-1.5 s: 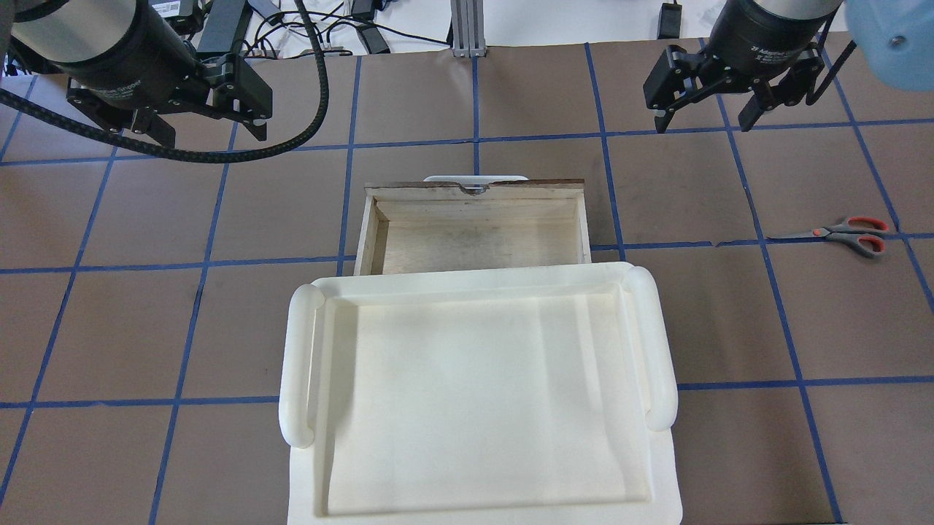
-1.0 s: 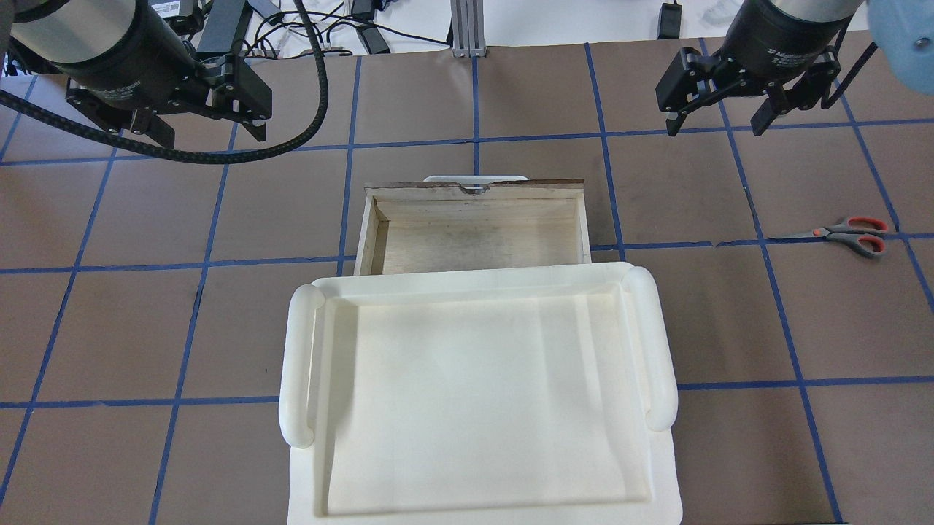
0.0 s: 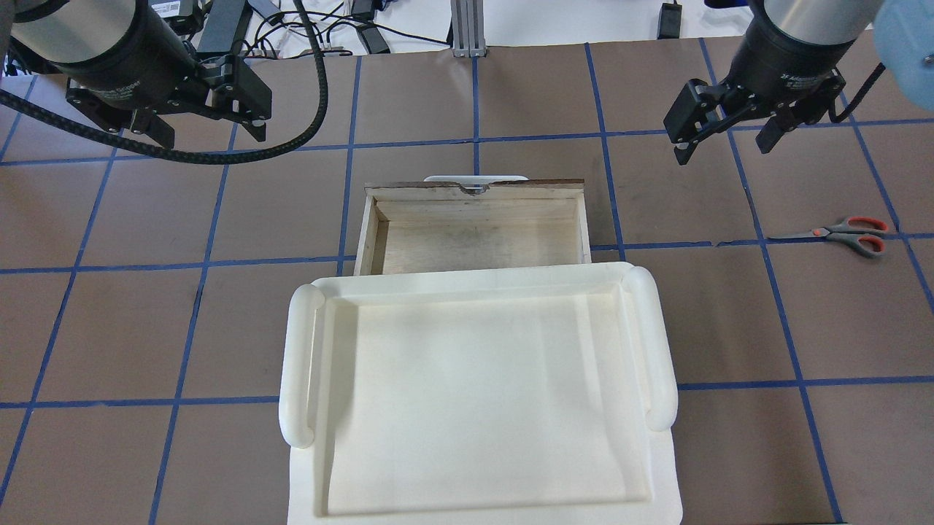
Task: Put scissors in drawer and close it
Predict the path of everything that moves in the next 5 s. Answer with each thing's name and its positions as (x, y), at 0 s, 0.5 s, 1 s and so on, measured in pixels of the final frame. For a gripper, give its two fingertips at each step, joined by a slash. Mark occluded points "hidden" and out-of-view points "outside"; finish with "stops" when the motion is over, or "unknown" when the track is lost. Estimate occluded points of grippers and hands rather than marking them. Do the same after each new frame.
grey and orange scissors: (838, 236) (838, 236) (838, 236) (838, 236) (838, 236) (838, 236) (838, 236) (838, 236) (835, 223) (830, 197) (820, 172)
right gripper: (682, 163)/(765, 152) (765, 179)/(816, 149) (849, 195)/(867, 146) (888, 219)/(879, 162) (870, 238)/(848, 187) (854, 247)/(834, 197) (848, 250)/(832, 206) (845, 250)/(828, 218) (841, 236)/(824, 210) (836, 210)/(821, 186) (827, 185)/(813, 163)

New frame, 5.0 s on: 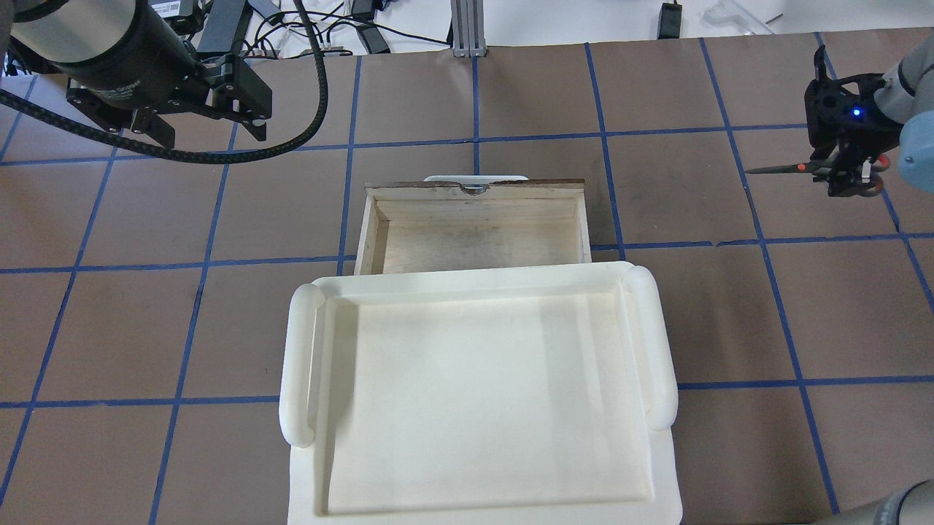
grey and orange scissors: (825, 172) (715, 172) (605, 172) (509, 198) (486, 223) (487, 245) (489, 254) stops
left gripper: (169, 149)/(263, 141) (169, 149)/(263, 141) (169, 149)/(263, 141) (169, 149)/(263, 141) (169, 149)/(263, 141) (169, 149)/(263, 141) (169, 149)/(263, 141) (169, 148)/(263, 141) (172, 143)/(264, 136) (234, 154)/(314, 146) (303, 152)/(374, 144)
right gripper: (832, 185)/(817, 163) (715, 190)/(709, 166) (599, 195)/(600, 169) (498, 221)/(504, 197) (477, 249)/(481, 223) (477, 266)/(480, 241) (473, 271)/(477, 247) (478, 255)/(485, 229) (545, 184)/(557, 159) (616, 151)/(651, 122) (668, 145)/(736, 118)

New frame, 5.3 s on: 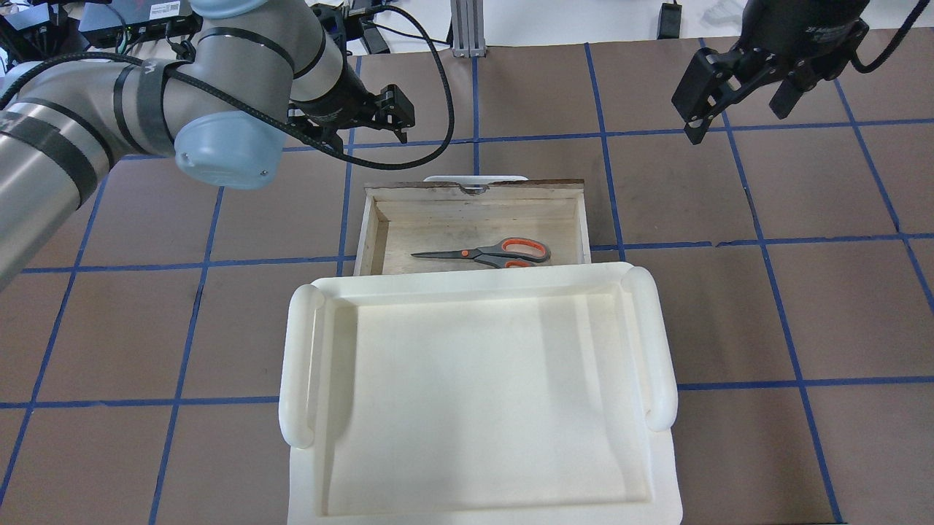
wooden drawer with white handle: (474, 236) (474, 236) (474, 236) (474, 236) (474, 236) (474, 236) (474, 236) (474, 237) (473, 239) (471, 245) (469, 262)
left gripper: (339, 152)/(404, 143) (370, 124)/(433, 117) (395, 130)/(456, 127) (407, 153)/(465, 155) (419, 162)/(474, 160) (436, 172)/(493, 169) (445, 181)/(503, 179) (446, 185)/(506, 183) (446, 186)/(507, 184) (443, 190)/(510, 187) (437, 203)/(507, 199)
right gripper: (695, 141)/(779, 115) (716, 134)/(804, 109) (719, 137)/(806, 108) (719, 144)/(806, 116) (712, 141)/(797, 113) (710, 138)/(794, 110) stops

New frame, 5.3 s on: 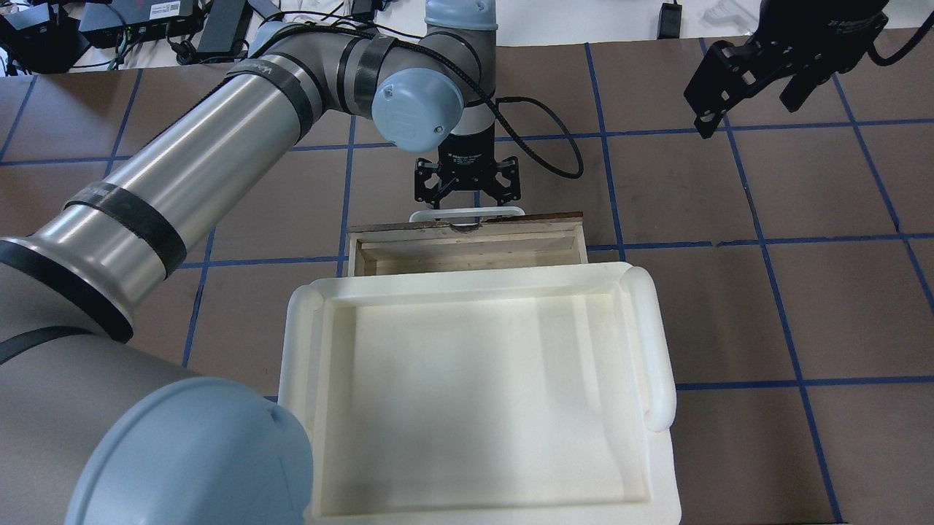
left gripper: (433, 213)/(502, 209) (425, 239)/(491, 236) (418, 263)/(486, 260) (416, 277)/(485, 274) (419, 283)/(490, 280) (416, 268)/(488, 264) (407, 237)/(481, 231) (352, 216)/(430, 207) (269, 201)/(354, 188) (186, 186)/(277, 169) (184, 169)/(275, 156)

